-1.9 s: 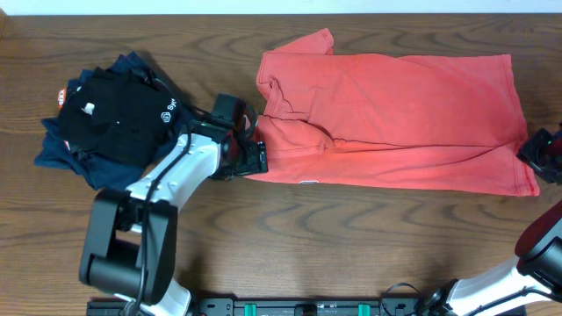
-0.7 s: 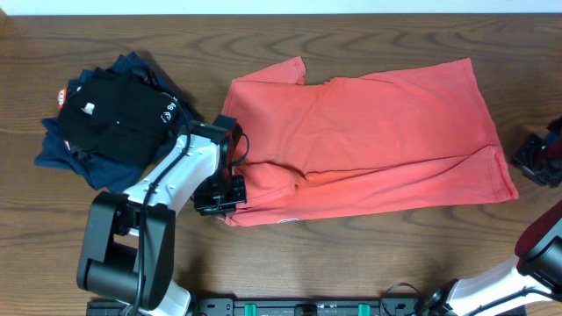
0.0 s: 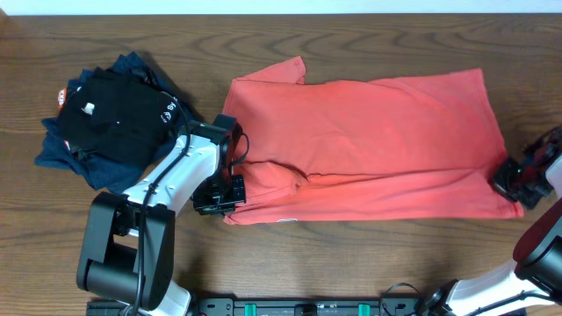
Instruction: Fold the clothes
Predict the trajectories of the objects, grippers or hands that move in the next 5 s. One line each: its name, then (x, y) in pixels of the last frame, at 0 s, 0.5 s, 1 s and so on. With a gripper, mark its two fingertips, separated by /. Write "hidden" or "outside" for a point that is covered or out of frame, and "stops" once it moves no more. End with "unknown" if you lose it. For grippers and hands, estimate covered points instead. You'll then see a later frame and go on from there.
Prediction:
red printed T-shirt: (363, 147) (371, 160) (370, 164) stops
robot's left gripper: (227, 216)/(228, 216) (226, 222)/(227, 222) (213, 173)/(255, 169) (236, 77)/(277, 78) (259, 67)/(292, 75) (271, 71)/(303, 82) (295, 84)/(296, 85) (279, 67)/(280, 67) stops
robot's right gripper: (498, 192)/(498, 192) (512, 216)/(512, 216) (547, 139)/(560, 153) (506, 121)/(536, 143) (494, 120)/(524, 140) (492, 120)/(522, 140) (495, 122)/(522, 139) (488, 118)/(516, 134) (490, 102)/(518, 118) (476, 93)/(500, 107) (487, 100)/(487, 100)

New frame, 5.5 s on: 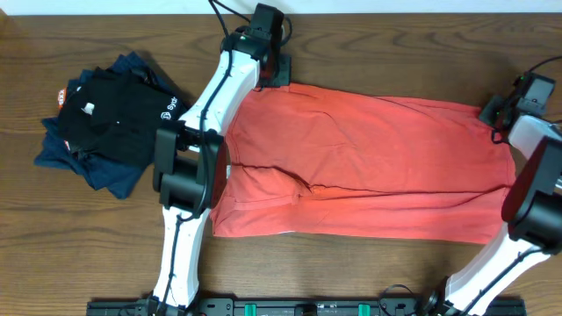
red printed T-shirt: (366, 163) (365, 177) (364, 190) (364, 196) (367, 200) stops
robot's left gripper: (274, 79)/(275, 79) (253, 106)/(254, 106) (253, 141)/(254, 141) (267, 169)/(268, 169) (260, 198)/(261, 198) (265, 192)/(266, 192) (267, 188)/(268, 188) (274, 177)/(276, 177) (273, 171)/(281, 172) (258, 177)/(277, 180) (248, 165)/(269, 168)
robot's right gripper: (500, 113)/(500, 113) (521, 136)/(521, 136) (529, 164)/(530, 164) (539, 171)/(540, 171) (543, 174)/(543, 174) (536, 189)/(539, 190) (531, 199)/(537, 202) (530, 201)/(536, 204) (530, 195)/(536, 198) (520, 202)/(530, 207) (507, 207)/(533, 223)

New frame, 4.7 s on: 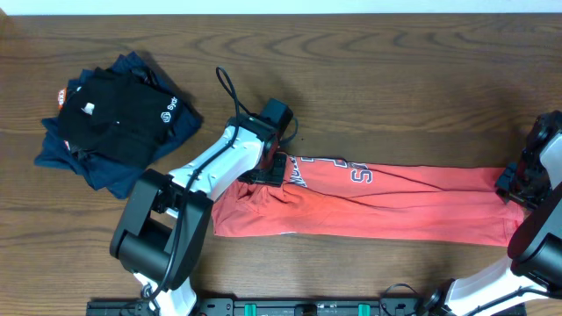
red printed T-shirt: (367, 200) (367, 200) (367, 200) (369, 199) (400, 192) (393, 192) (381, 193) (369, 193) (364, 193) stops
robot's left gripper: (255, 178)/(274, 181) (241, 161)/(263, 163) (238, 162)/(261, 164) (238, 162)/(261, 164) (235, 160)/(257, 161) (233, 161)/(255, 160) (232, 164)/(255, 164) (232, 164)/(255, 164) (232, 164)/(255, 164) (229, 168)/(255, 167) (229, 168)/(255, 167)
robot's right gripper: (509, 202)/(528, 212) (506, 204)/(532, 222) (498, 197)/(524, 211) (505, 200)/(505, 201) (555, 176)/(555, 176) (517, 169)/(517, 169) (451, 164)/(451, 164) (402, 173)/(422, 175) (417, 169)/(440, 173) (403, 184)/(428, 187) (384, 203)/(400, 204)

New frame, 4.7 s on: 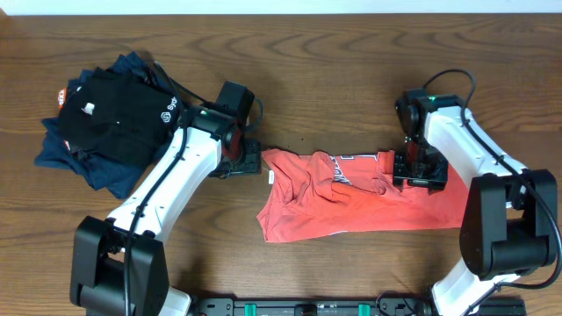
robot's left gripper: (229, 168)/(255, 167) (229, 168)/(255, 167) (229, 168)/(255, 167) (229, 168)/(255, 167) (229, 168)/(255, 167) (229, 168)/(255, 167) (229, 168)/(256, 167) (229, 168)/(256, 167) (229, 168)/(256, 167) (223, 174)/(257, 173) (248, 187)/(282, 185)
robot's right gripper: (402, 191)/(425, 194) (384, 203)/(394, 204) (415, 153)/(445, 156) (401, 174)/(427, 177) (377, 192)/(396, 195) (376, 184)/(392, 186) (422, 171)/(449, 176) (402, 195)/(425, 199) (372, 205)/(389, 209) (388, 179)/(411, 183) (399, 168)/(427, 171)

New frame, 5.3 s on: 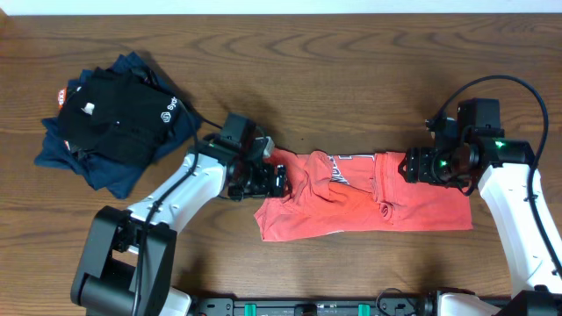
red printed T-shirt: (362, 194) (364, 194) (307, 173) (316, 169) (331, 174) (342, 177) (337, 173) (338, 172) (345, 173) (346, 176) (344, 178)
robot's left gripper: (260, 192)/(292, 191) (288, 204)/(292, 204) (237, 155)/(238, 155) (274, 136)/(275, 136) (338, 175)/(340, 176) (331, 165)/(332, 165) (313, 146)/(315, 147) (320, 149)/(322, 150) (346, 174)/(348, 175) (357, 174)/(372, 185) (284, 115)/(306, 122)
robot's right gripper: (400, 168)/(427, 172) (400, 171)/(428, 175) (403, 172)/(431, 176) (404, 175)/(434, 179) (404, 177)/(436, 181) (408, 188)/(410, 189) (387, 195)/(389, 196) (383, 193)/(386, 193) (383, 193)/(386, 193) (381, 193)/(386, 194) (394, 190)/(403, 193)

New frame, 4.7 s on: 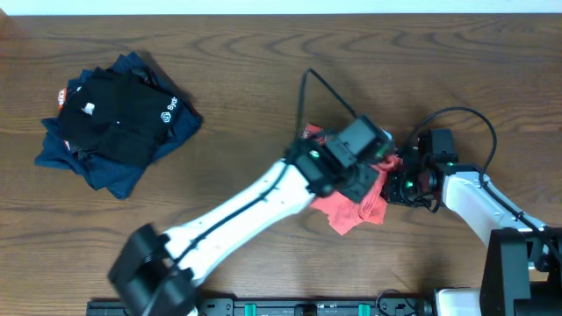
red printed T-shirt: (344, 178) (344, 178) (342, 178) (359, 178) (370, 177) (370, 177) (370, 177) (371, 170) (365, 170) stops
robot's left gripper: (350, 167)/(367, 178) (270, 116)/(291, 121) (282, 137)/(301, 141) (284, 140)/(308, 146) (305, 122)/(328, 130) (322, 90)/(345, 98) (326, 124)/(347, 132) (301, 165)/(317, 169) (284, 165)/(307, 168) (305, 144)/(329, 148) (324, 161)/(345, 170)
robot's right gripper: (380, 195)/(387, 197) (399, 147)/(415, 151) (367, 175)/(383, 177) (399, 180)/(399, 180) (414, 172)/(423, 174) (393, 171)/(406, 174) (376, 204)/(389, 207) (401, 152)/(423, 157) (394, 172)/(422, 177) (399, 198)/(427, 207) (402, 197)/(410, 201)

